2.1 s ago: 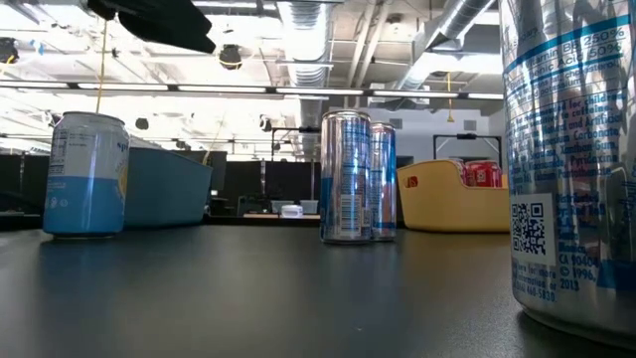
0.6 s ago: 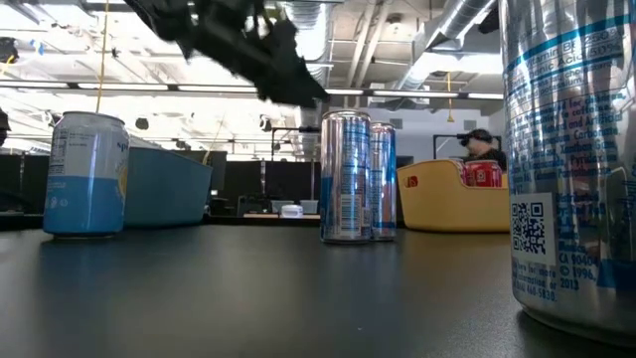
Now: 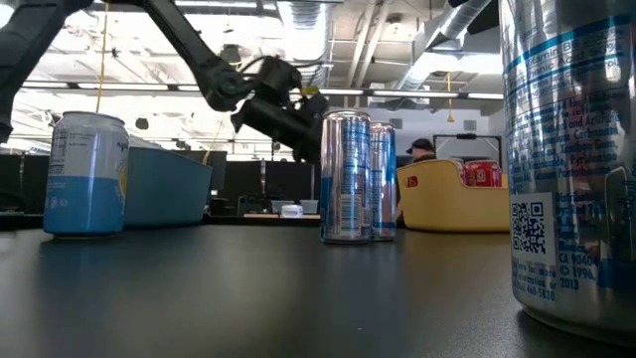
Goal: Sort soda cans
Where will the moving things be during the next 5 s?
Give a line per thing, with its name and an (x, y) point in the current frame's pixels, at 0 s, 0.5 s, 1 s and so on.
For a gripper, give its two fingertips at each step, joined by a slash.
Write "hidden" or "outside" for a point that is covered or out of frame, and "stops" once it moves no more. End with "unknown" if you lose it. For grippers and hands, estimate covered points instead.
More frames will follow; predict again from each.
blue and white soda can: hidden hidden hidden (363, 29) (375, 22) (391, 17) (418, 17) (445, 18) (445, 24) (455, 25) (469, 24)
left gripper: (362, 171)/(338, 172) (360, 187)/(338, 187) (360, 141)/(338, 144) (374, 6)/(346, 18) outside outside outside outside outside outside outside
right gripper: (471, 22)/(477, 28) (474, 20)/(479, 26) (461, 44)/(480, 67) (443, 33)/(459, 57) outside outside outside outside outside outside outside

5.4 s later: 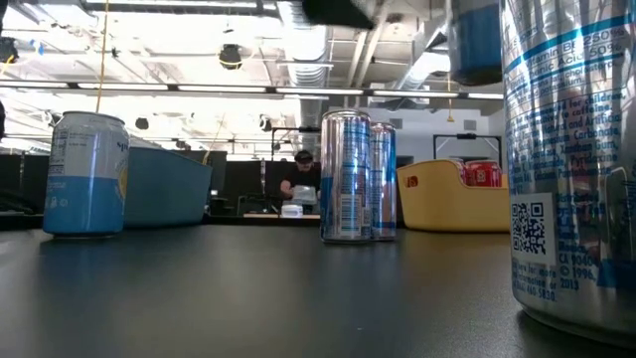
left gripper: (374, 26)/(356, 26) (290, 20)/(280, 42) (244, 28)/(233, 51) (234, 19)/(226, 47) (227, 26)/(222, 29) (229, 5)/(224, 8) (209, 5)/(204, 8) (194, 7)/(189, 10) (197, 18)/(192, 22) (200, 29)/(196, 33) (200, 35)/(196, 39)

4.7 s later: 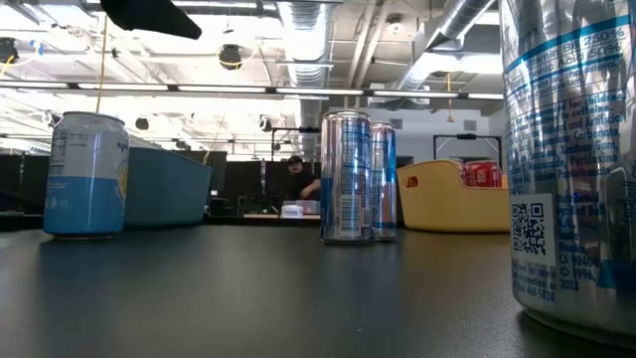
left gripper: (201, 34)/(197, 38) (199, 36)/(195, 40) (198, 37)/(194, 42) (177, 62)/(171, 48) (150, 92)/(142, 54) (168, 75)/(164, 55) (114, 92)/(118, 89) (112, 117)/(116, 114) (105, 107)/(110, 100) (102, 119)/(107, 112) (98, 123)/(102, 117)

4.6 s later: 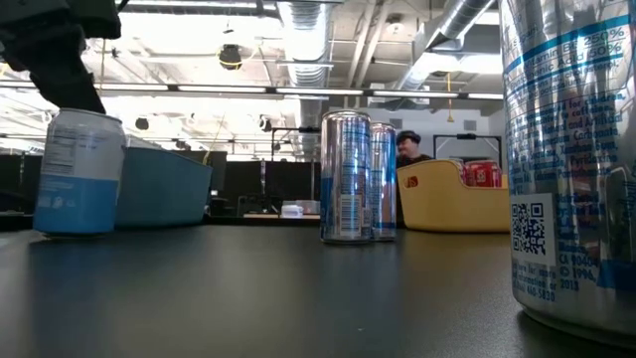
blue and white soda can: (79, 173) (76, 174) (76, 175) (75, 175) (75, 175) (76, 175) (80, 175) (138, 108) (294, 26) hidden hidden
left gripper: (101, 123)/(106, 116) (98, 123)/(101, 112) (94, 120)/(92, 82) (104, 122)/(96, 75) (103, 123)/(101, 85) (82, 130)/(106, 130) (82, 155)/(102, 147) (143, 73)/(150, 75) outside outside outside

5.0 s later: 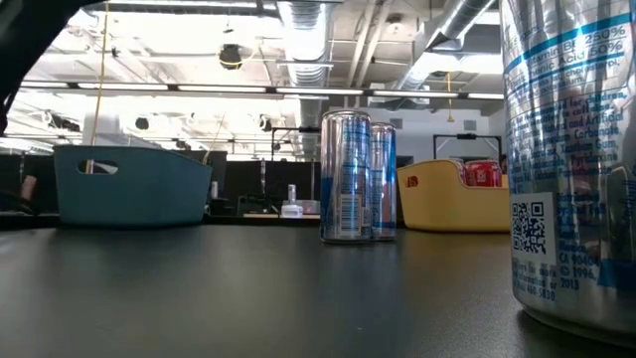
left gripper: outside outside (566, 75)/(547, 85) (571, 88)/(548, 98) (574, 87)/(547, 97) (552, 45)/(522, 60) outside outside outside outside outside

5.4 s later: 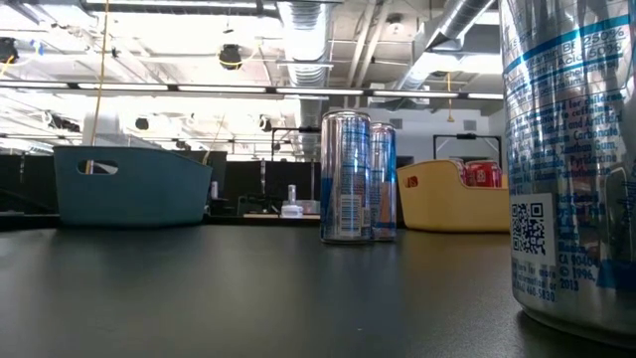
blue and white soda can: hidden hidden hidden hidden (118, 147) (161, 153) (233, 163) stops
left gripper: outside outside outside (0, 99)/(10, 106) (82, 97)/(105, 110) (158, 96)/(187, 111) (192, 97)/(217, 107) (171, 135)/(203, 140) (188, 161)/(215, 160) (211, 161)/(227, 159) (224, 156)/(236, 155)
right gripper: outside outside outside outside outside outside (429, 0)/(423, 28) (315, 10)/(325, 41) (251, 66)/(269, 93) (233, 76)/(255, 105) (230, 74)/(253, 104)

